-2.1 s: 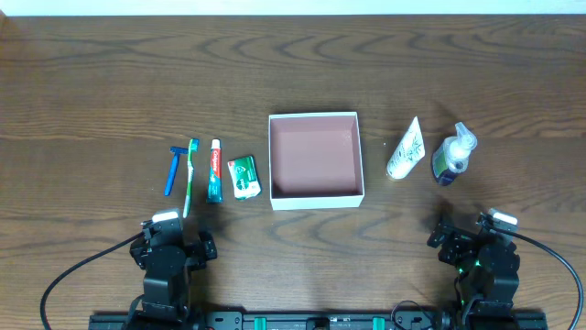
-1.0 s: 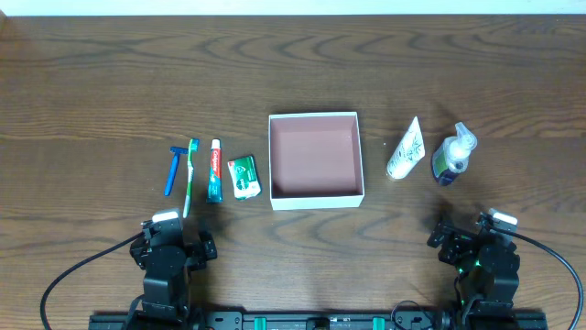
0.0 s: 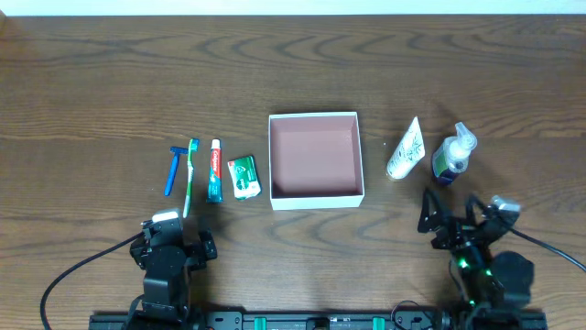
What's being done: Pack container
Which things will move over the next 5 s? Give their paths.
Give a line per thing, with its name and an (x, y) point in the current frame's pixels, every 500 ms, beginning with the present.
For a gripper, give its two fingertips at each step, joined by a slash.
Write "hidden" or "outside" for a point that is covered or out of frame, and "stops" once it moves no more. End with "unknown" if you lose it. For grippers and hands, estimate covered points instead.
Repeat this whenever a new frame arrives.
clear pump bottle: (453, 155) (453, 155) (453, 155) (453, 155) (453, 154) (453, 153) (446, 153) (407, 132) (367, 119) (343, 133) (343, 132)
robot's right gripper: (429, 188)/(466, 195) (459, 143)/(511, 153) (447, 119)/(496, 128) (439, 148)/(475, 153) (445, 153)/(468, 156) (446, 145)/(468, 148) (456, 147)/(473, 149) (481, 92)/(505, 92) (354, 107)/(372, 104) (340, 119)/(356, 117) (331, 113)/(358, 109)

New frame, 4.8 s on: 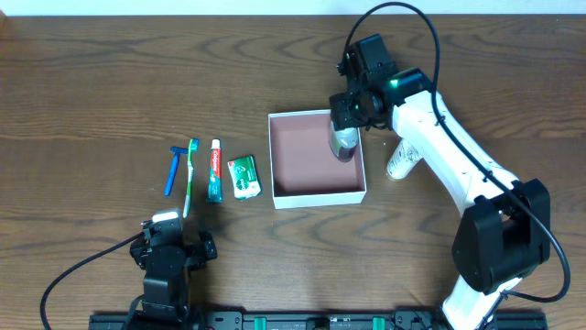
white lotion tube: (407, 151) (407, 151) (407, 151) (388, 152) (369, 153) (355, 155) (349, 156) stops
robot's left gripper: (153, 229)/(199, 219) (153, 229)/(199, 219) (153, 229)/(199, 219) (153, 229)/(199, 219) (153, 229)/(199, 219) (153, 229)/(199, 219) (153, 229)/(199, 219) (153, 229)/(199, 219) (152, 227)/(199, 222) (149, 198)/(199, 190) (106, 147)/(161, 133)
robot's right gripper: (333, 115)/(359, 111) (348, 99)/(388, 93) (406, 134)/(437, 134) (415, 138)/(415, 138) (393, 140)/(393, 140) (365, 145)/(365, 145) (350, 137)/(364, 135) (392, 99)/(451, 100) (494, 82)/(546, 112) (488, 82)/(539, 111) (488, 82)/(538, 111)

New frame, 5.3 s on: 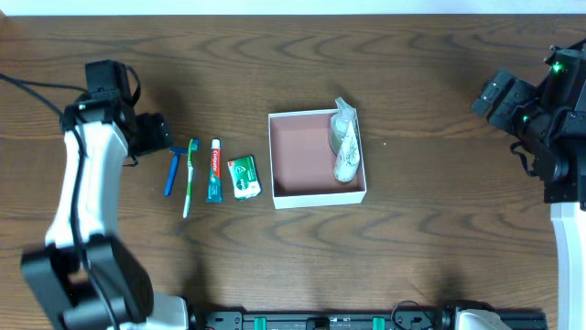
blue razor: (174, 169) (174, 169) (169, 169) (193, 167) (239, 164) (286, 162) (290, 164) stops
robot's left gripper: (112, 155)/(157, 139) (139, 170)/(179, 159) (155, 165)/(171, 161) (163, 163)/(164, 162) (207, 106)/(208, 106) (294, 142)/(296, 142) (280, 151)/(296, 151) (260, 134)/(294, 136) (152, 149)/(195, 142) (167, 169)/(201, 165) (184, 169)/(194, 168)

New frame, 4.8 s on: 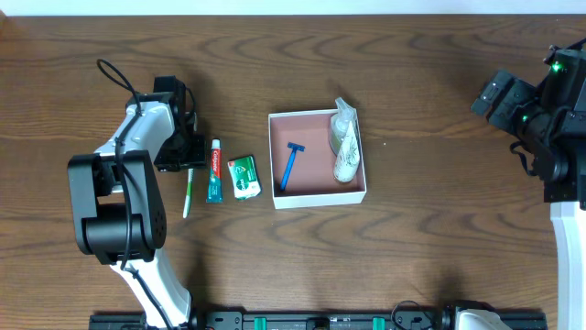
green and white toothbrush: (190, 177) (187, 181) (211, 147) (297, 152) (306, 157) (314, 160) stops
robot's left gripper: (177, 170)/(200, 168) (188, 171)/(190, 171) (217, 125)/(218, 125) (299, 132)/(300, 132) (298, 148)/(302, 148) (298, 147)/(309, 146) (200, 125)/(249, 118) (174, 158)/(214, 154) (189, 162)/(219, 159) (196, 168)/(218, 164) (204, 172)/(209, 171)

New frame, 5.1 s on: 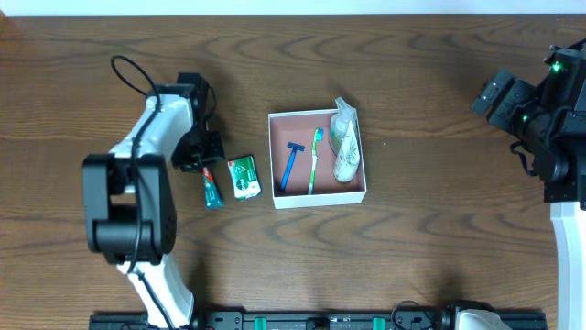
Colgate toothpaste tube: (208, 180) (243, 151) (288, 160) (306, 164) (307, 165) (307, 165) (307, 165) (307, 165) (308, 165) (311, 166) (314, 166)
green and white soap packet: (244, 177) (244, 177) (244, 177) (244, 177) (244, 177) (244, 177) (245, 164) (246, 148) (257, 147) (275, 156) (292, 164)
robot's left gripper: (202, 170)/(207, 168) (262, 128)/(267, 127) (305, 146)/(310, 146) (297, 152)/(313, 152) (225, 121)/(264, 120) (216, 175)/(253, 170) (233, 181)/(257, 177) (235, 170)/(254, 166) (277, 136)/(299, 137) (285, 161)/(307, 161) (286, 150)/(316, 151)

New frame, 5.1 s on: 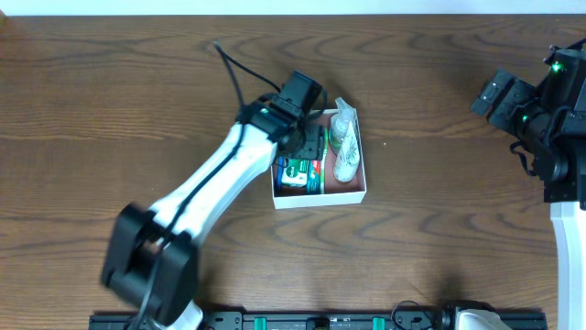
robot's left gripper: (286, 143)/(316, 145) (199, 107)/(255, 107) (111, 167)/(176, 159) (116, 194)/(170, 178) (148, 231)/(192, 216) (153, 235)/(196, 220) stops
robot's right gripper: (487, 82)/(538, 111) (487, 82)/(538, 111) (487, 82)/(538, 111) (487, 82)/(538, 111) (487, 82)/(538, 111) (487, 83)/(538, 111) (487, 83)/(538, 111) (487, 83)/(538, 111) (483, 122)/(539, 143) (456, 204)/(504, 221) (442, 209)/(486, 223)

